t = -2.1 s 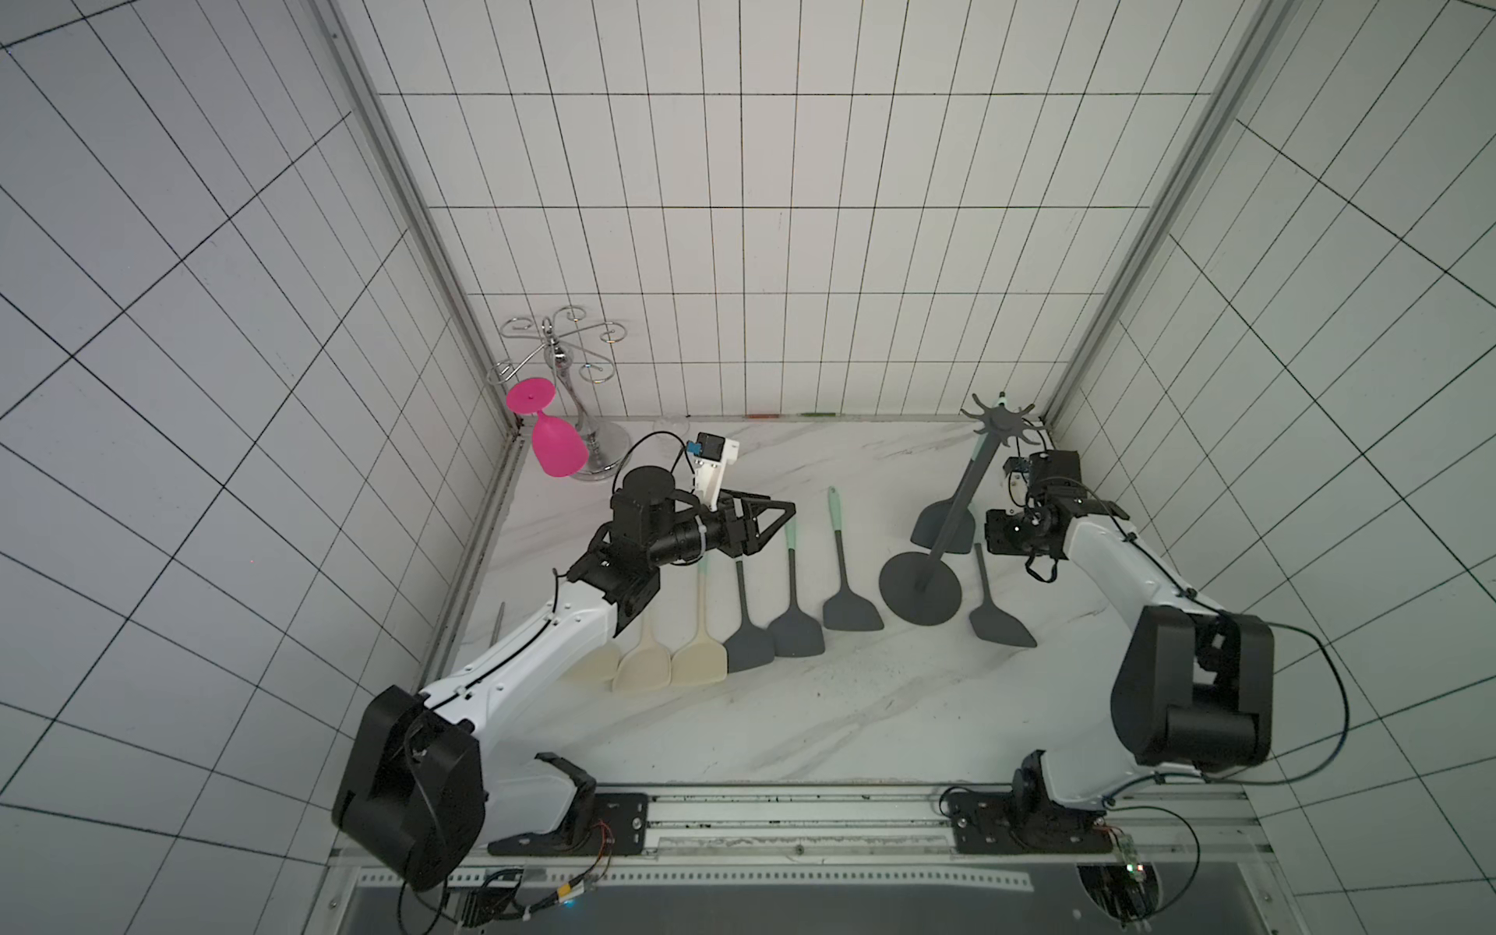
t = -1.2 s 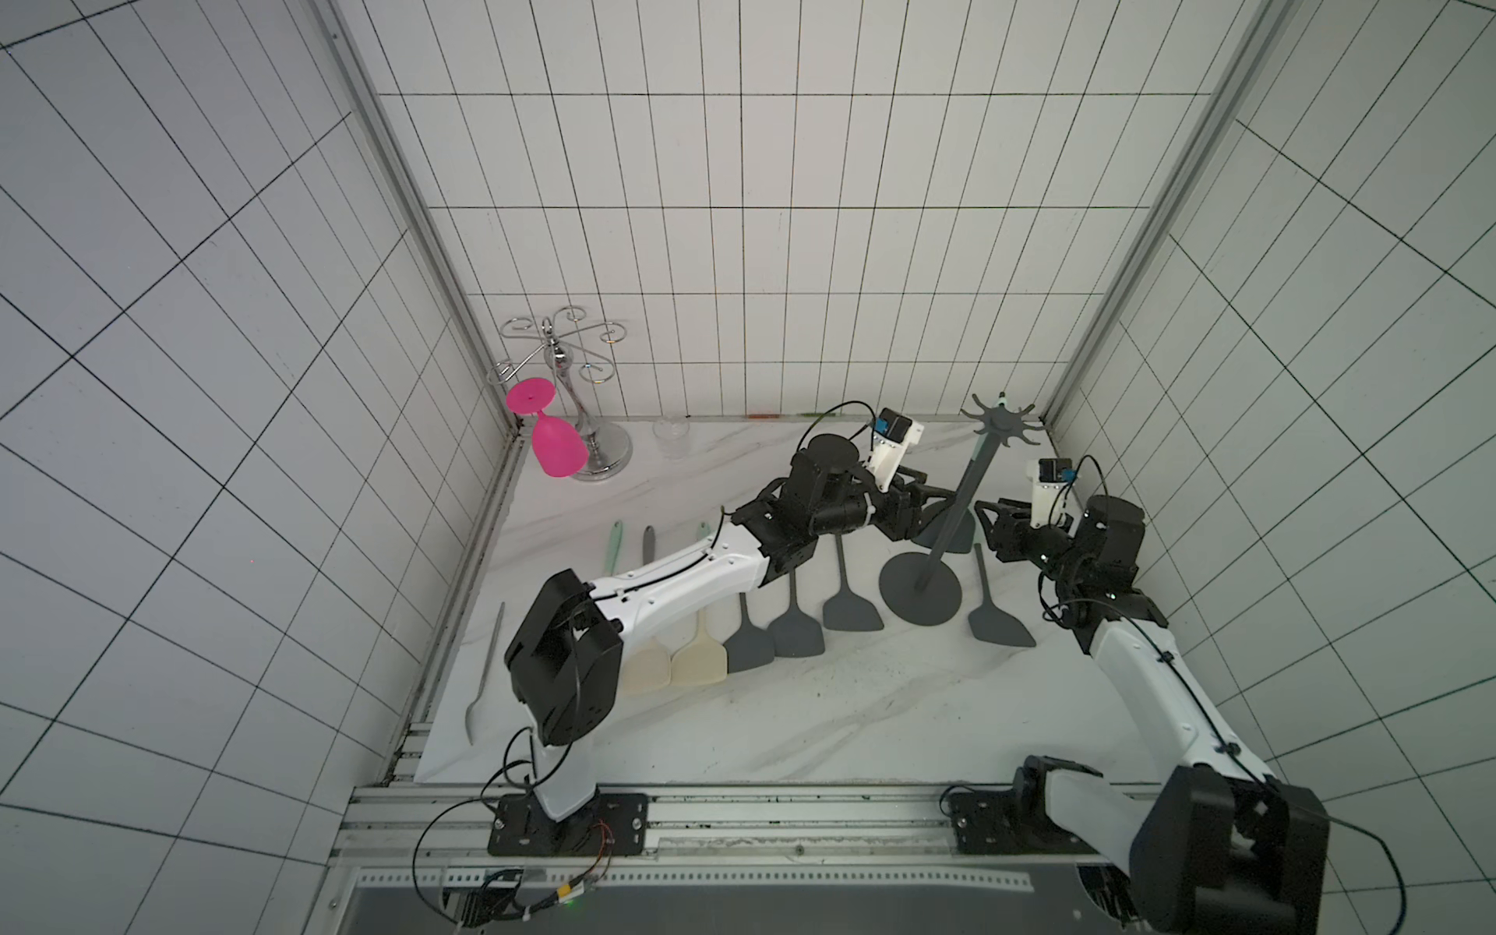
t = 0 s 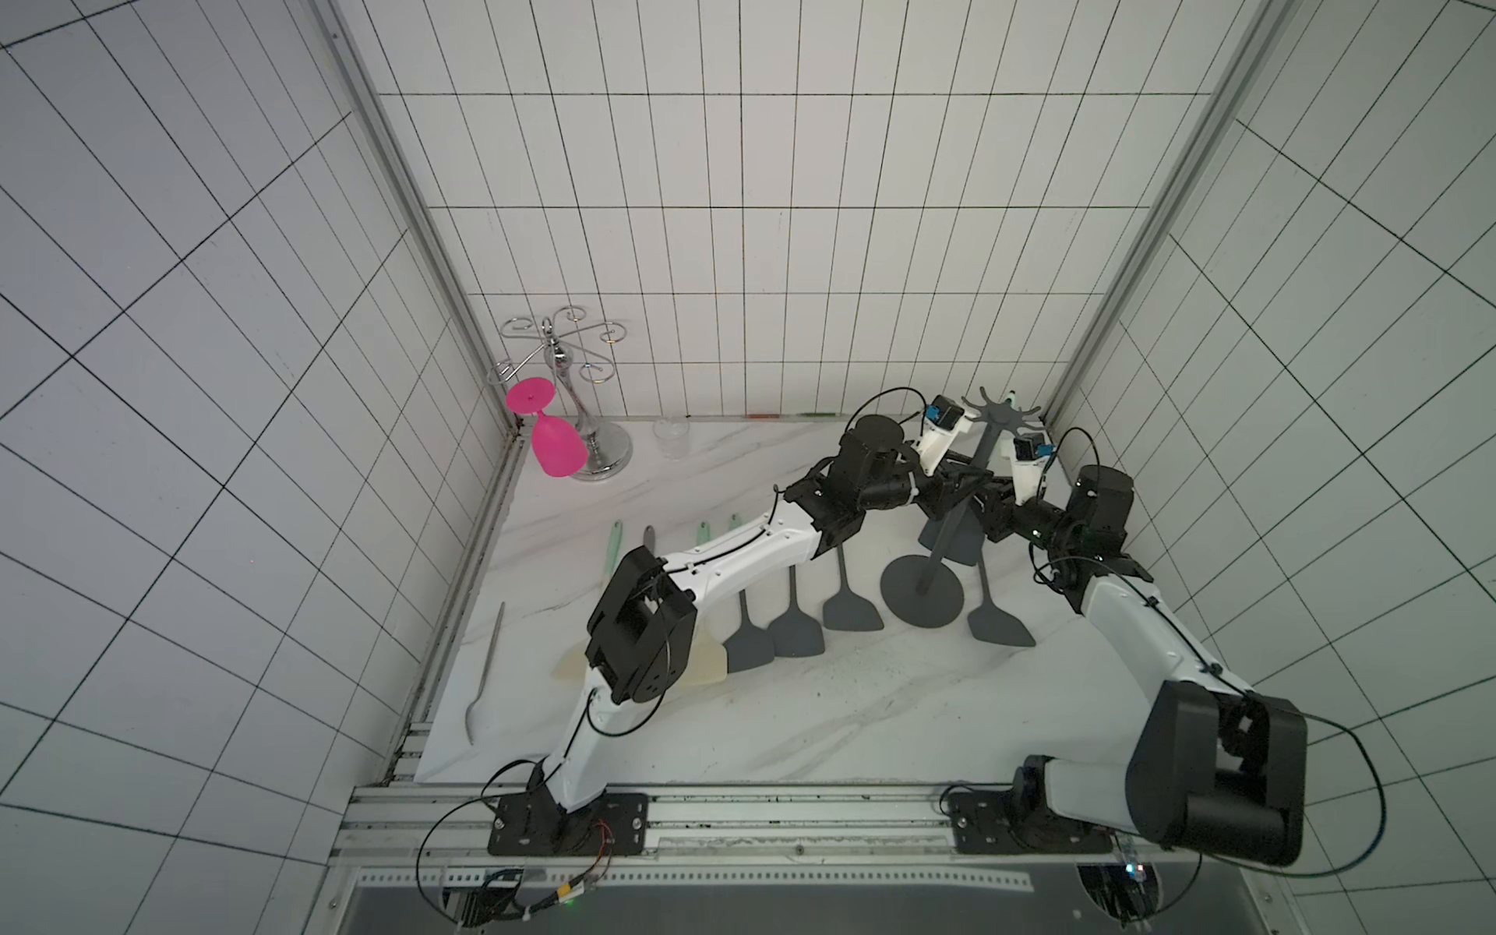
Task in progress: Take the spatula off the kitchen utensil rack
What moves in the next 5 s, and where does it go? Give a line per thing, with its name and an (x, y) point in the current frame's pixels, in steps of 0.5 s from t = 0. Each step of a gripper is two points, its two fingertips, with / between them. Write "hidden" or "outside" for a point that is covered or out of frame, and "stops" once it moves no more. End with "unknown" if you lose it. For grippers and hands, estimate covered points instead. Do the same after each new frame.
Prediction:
gray spatula with mint handle: (972, 493) (1012, 469) (1072, 462) (1122, 469) (1063, 563) (954, 612) (864, 646) (856, 645) (827, 621) (792, 598) (790, 597)
robot's left gripper: (984, 469)/(993, 478) (985, 468)/(992, 476) (967, 499)/(990, 524) (942, 489)/(968, 519) (853, 505)/(883, 536) (830, 503)/(850, 536) (833, 510)/(851, 535) (838, 514)/(846, 523) (803, 504)/(805, 504) (747, 488)/(750, 488) (742, 495)/(745, 495)
robot's right gripper: (958, 481)/(965, 478) (994, 456)/(999, 455) (1069, 450)/(1076, 451) (1126, 446)/(1135, 448) (1041, 551)/(1048, 551) (931, 600)/(932, 596) (836, 642)/(837, 637) (835, 646)/(836, 640) (837, 621)/(851, 603) (771, 593)/(789, 573) (757, 585)/(775, 567)

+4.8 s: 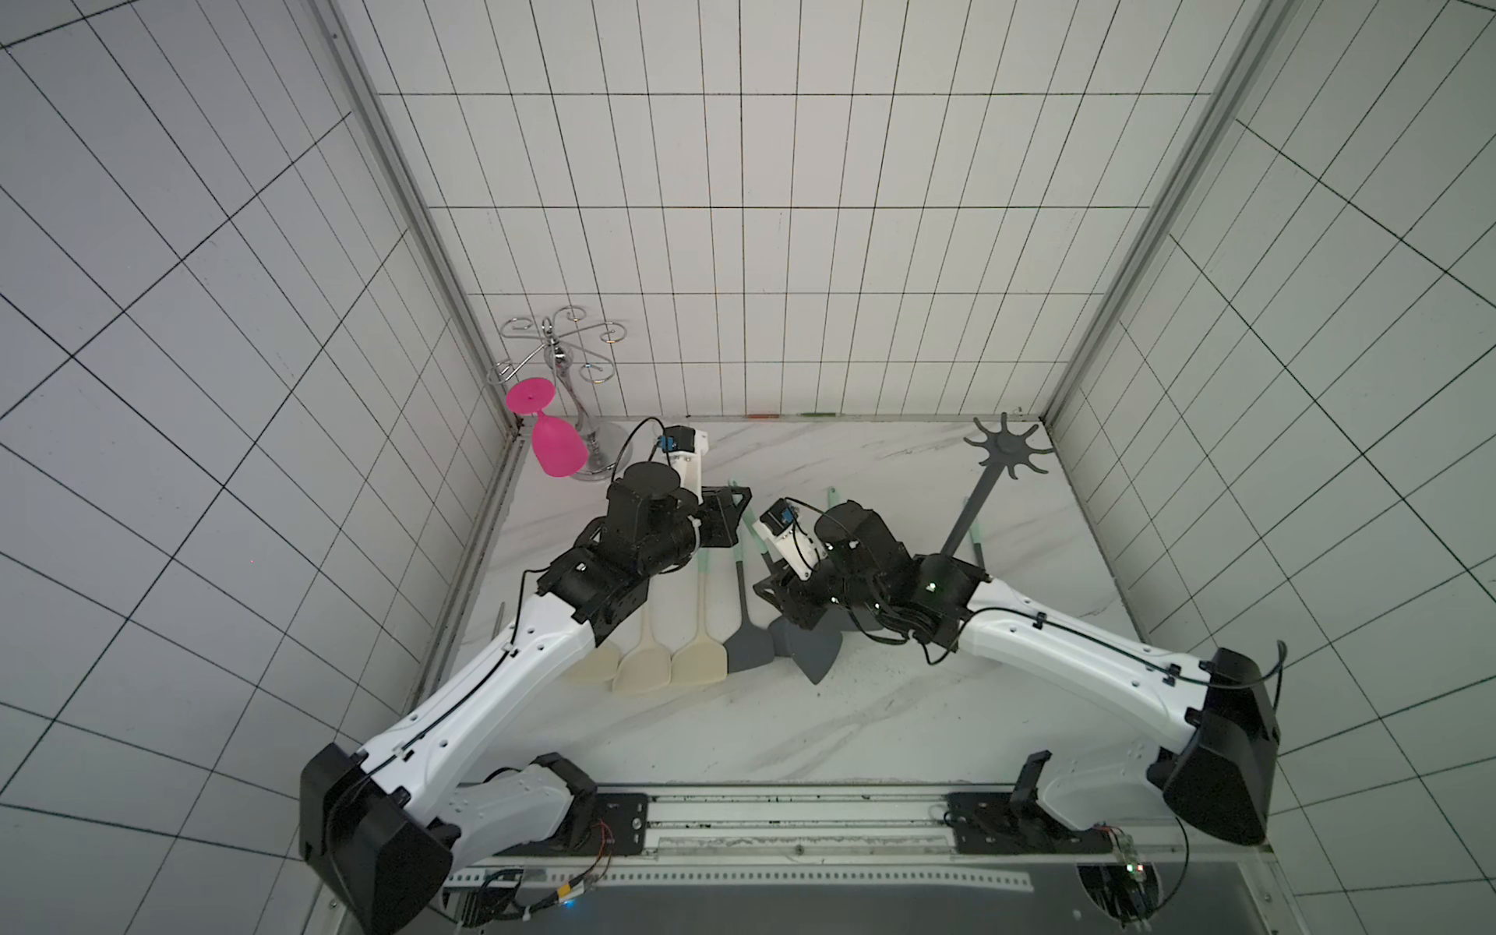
gray spatula with mint handle: (790, 598) (790, 594) (802, 603) (1033, 527) (1115, 547) (1080, 556) (1071, 573) (1061, 578) (1052, 583) stops
robot's left gripper: (745, 494)/(747, 494) (738, 492)/(740, 492) (721, 492)/(744, 491) (691, 476)/(728, 482) (700, 497)/(736, 500) (702, 510)/(737, 510) (705, 540)/(740, 538) (699, 535)/(737, 535) (699, 534)/(739, 534) (673, 499)/(719, 502) (608, 494)/(669, 490)
robot's right gripper: (755, 588)/(773, 569) (756, 577)/(777, 557) (777, 570)/(782, 565) (1071, 480)/(1081, 478) (1111, 510)/(1119, 512) (1067, 525)/(1074, 526) (1051, 547)/(1058, 547) (1038, 557)/(1044, 558) (1026, 562)/(1044, 563) (1034, 528)/(1066, 530) (1018, 515)/(1079, 526)

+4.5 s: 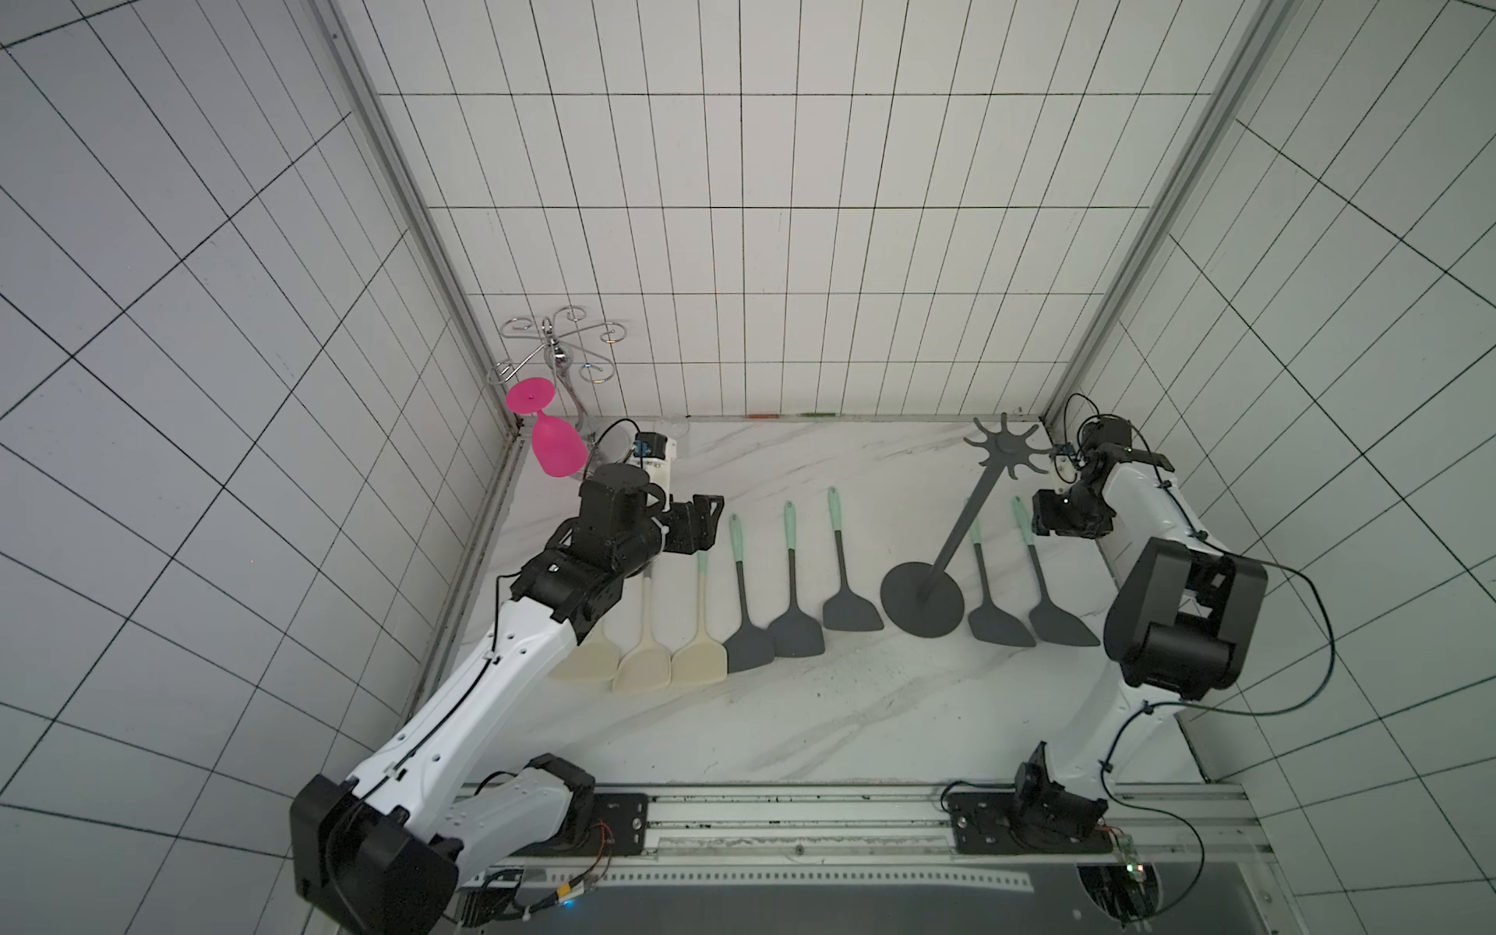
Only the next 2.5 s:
robot's left gripper: (673, 499)/(719, 502) (608, 494)/(669, 490) (601, 481)/(660, 476) (569, 522)/(625, 513) (563, 547)/(618, 536) (561, 534)/(615, 523)
robot's right gripper: (1034, 528)/(1066, 530) (1018, 515)/(1079, 526) (972, 530)/(1030, 538) (962, 533)/(1017, 541) stops

